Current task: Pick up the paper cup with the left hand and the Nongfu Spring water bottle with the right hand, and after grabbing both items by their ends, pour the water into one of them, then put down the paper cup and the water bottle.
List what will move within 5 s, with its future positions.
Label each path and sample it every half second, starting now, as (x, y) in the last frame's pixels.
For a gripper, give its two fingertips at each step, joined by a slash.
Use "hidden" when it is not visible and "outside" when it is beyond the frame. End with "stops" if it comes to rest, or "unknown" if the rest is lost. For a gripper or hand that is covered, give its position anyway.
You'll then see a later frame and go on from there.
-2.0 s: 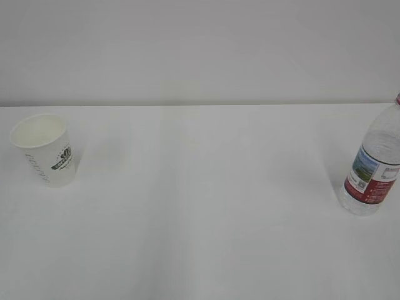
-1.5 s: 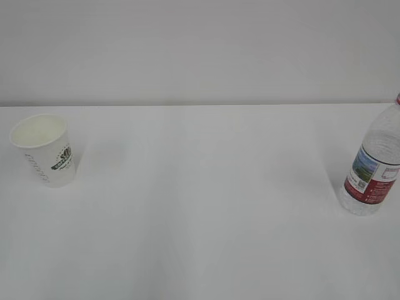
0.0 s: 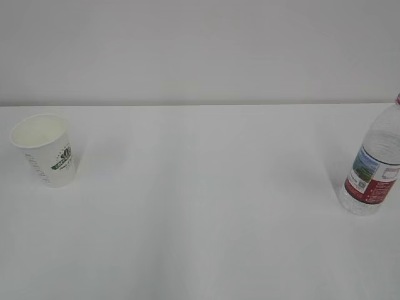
robot's left gripper: outside outside outside outside outside outside outside outside outside/(22, 209) (1, 210)/(32, 216) (3, 210)/(35, 216)

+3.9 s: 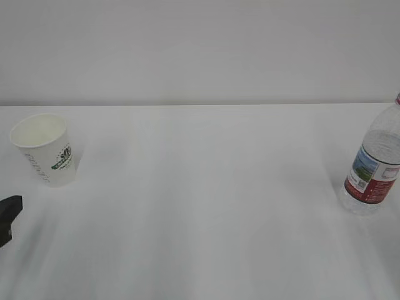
robot's left gripper: outside/(21, 202) outside/(31, 215) (3, 210)/(35, 216) (3, 209)/(34, 215) (3, 209)/(34, 215) (4, 209)/(34, 215) (4, 209)/(34, 215) (9, 210)/(39, 217) stops
robot's right gripper: outside outside outside (388, 169)/outside (383, 180)/outside (395, 194)/outside outside (388, 197)/outside (384, 186)/outside (376, 209)/outside (372, 212)/outside

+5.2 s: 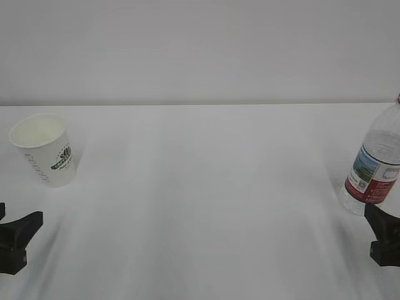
clear water bottle with red label: (376, 157) (376, 157) (376, 157) (376, 157) (376, 157) (376, 157) (376, 157) (377, 156) (377, 155) (377, 153) (372, 143)
robot's left gripper: (12, 211)/(42, 218) (13, 204)/(50, 211) stops
robot's right gripper: (371, 213)/outside (370, 211)/outside (360, 204)/outside (359, 187)/outside (357, 181)/outside (349, 180)/(392, 179) (350, 168)/(393, 165) (351, 161)/(390, 159) (354, 161)/(387, 157) (355, 161)/(386, 157) (338, 166)/(368, 161)

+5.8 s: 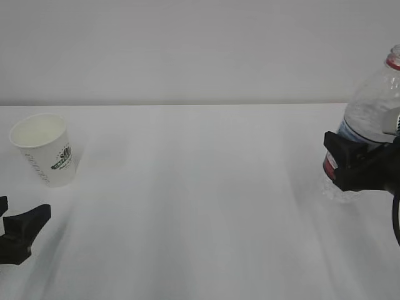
clear water bottle with red label: (365, 127) (372, 128) (374, 130) (374, 131) (374, 132) stops
robot's left gripper: (14, 204)/(49, 211) (15, 204)/(49, 211) (15, 198)/(53, 205) (4, 189)/(46, 192) (4, 177)/(36, 178) (4, 178)/(33, 178) (2, 178)/(29, 177) (11, 177)/(37, 184) (8, 168)/(43, 177) (20, 167)/(52, 174) (33, 161)/(64, 167)
robot's right gripper: (330, 139)/(360, 131) (341, 134)/(373, 124) (341, 137)/(373, 127) (340, 137)/(372, 127) (341, 137)/(373, 127) (340, 138)/(372, 129) (340, 139)/(372, 130) (340, 139)/(372, 130) (340, 139)/(372, 130) (340, 139)/(372, 130) (340, 144)/(371, 134)

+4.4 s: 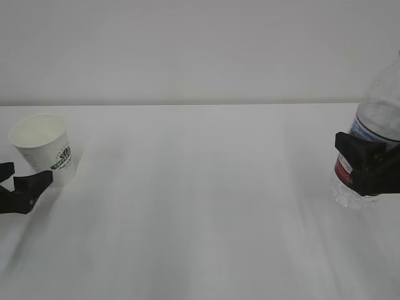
white paper cup with green logo: (46, 150) (46, 146) (46, 141) (47, 137) (61, 141) (85, 148) (123, 160) (161, 171) (185, 170) (192, 162) (216, 186)
clear water bottle with red label: (374, 133) (374, 135) (374, 136) (374, 137) (374, 139) (373, 141) (373, 141) (372, 142) (364, 134) (344, 105) (330, 75)
robot's left gripper: (18, 168)/(51, 175) (28, 161)/(59, 166) (46, 149)/(76, 155) (46, 139)/(75, 144) (60, 143)/(84, 151) (82, 139)/(100, 152) (112, 142)/(124, 162) (170, 165)/(178, 193) (199, 168)/(205, 203) (203, 163)/(207, 202) (231, 184)/(235, 231)
robot's right gripper: (340, 139)/(372, 130) (340, 143)/(371, 133) (340, 145)/(371, 136) (340, 147)/(371, 137) (340, 148)/(371, 139) (338, 152)/(368, 142) (337, 152)/(368, 142) (334, 154)/(365, 143) (324, 157)/(352, 143) (304, 127)/(330, 108) (289, 102)/(312, 77)

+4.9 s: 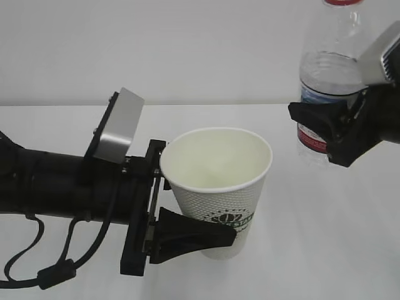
white paper cup with green logo: (216, 187) (216, 183) (216, 181) (216, 185) (216, 188) (216, 189) (216, 182) (215, 173) stops
clear water bottle with red label: (332, 78) (325, 66) (312, 58) (286, 61) (281, 63) (283, 64) (286, 57) (289, 50) (289, 60) (294, 65) (294, 51)
robot's left gripper: (231, 185)/(234, 232) (231, 180)/(236, 224) (231, 180)/(236, 224) (231, 187)/(235, 233) (231, 187)/(234, 234) (232, 187)/(234, 234) (228, 175)/(234, 218) (229, 171)/(235, 214) stops
robot's right gripper: (292, 109)/(315, 85) (286, 84)/(308, 56) (268, 95)/(288, 64) (249, 94)/(267, 58) (257, 99)/(271, 60) (268, 104)/(279, 64) (275, 101)/(285, 61) (278, 84)/(289, 43) (278, 91)/(283, 49) (286, 90)/(290, 48) (286, 67)/(291, 23)

